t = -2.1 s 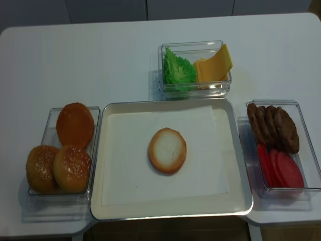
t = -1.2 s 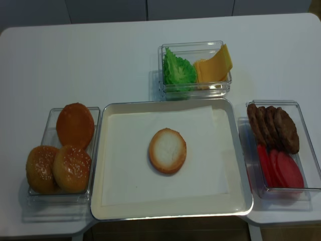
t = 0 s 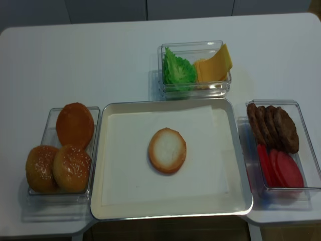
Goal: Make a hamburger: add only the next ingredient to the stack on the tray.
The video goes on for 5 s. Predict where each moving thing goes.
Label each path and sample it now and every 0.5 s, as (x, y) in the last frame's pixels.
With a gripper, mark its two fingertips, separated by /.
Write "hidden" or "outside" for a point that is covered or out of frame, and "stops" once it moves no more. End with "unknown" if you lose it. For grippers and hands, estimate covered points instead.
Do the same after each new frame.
green lettuce leaf: (173, 69) (173, 69) (173, 69) (173, 69) (173, 69) (173, 69) (173, 69) (173, 69) (172, 62) (176, 47) (189, 80)
black robot gripper: outside outside (268, 46)/(283, 58) (211, 17)/(226, 22) (171, 40)/(184, 41) (164, 56)/(177, 56) (166, 61)/(175, 61) (167, 61)/(171, 61) (169, 49)/(173, 49) (175, 30)/(179, 30) (187, 59)/(191, 59)

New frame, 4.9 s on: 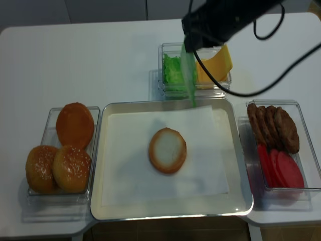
green lettuce leaf: (189, 72) (192, 119) (187, 127) (182, 134) (179, 137) (176, 140) (172, 144) (168, 148) stops
black robot gripper: (187, 51)/(190, 51) (192, 100)/(195, 100) (186, 108)/(189, 108) (174, 114)/(178, 115) (169, 117)/(173, 118) (174, 115)/(182, 117) (185, 111)/(200, 114) (208, 105)/(229, 109) (269, 106)/(291, 109) (300, 116)/(319, 123) outside

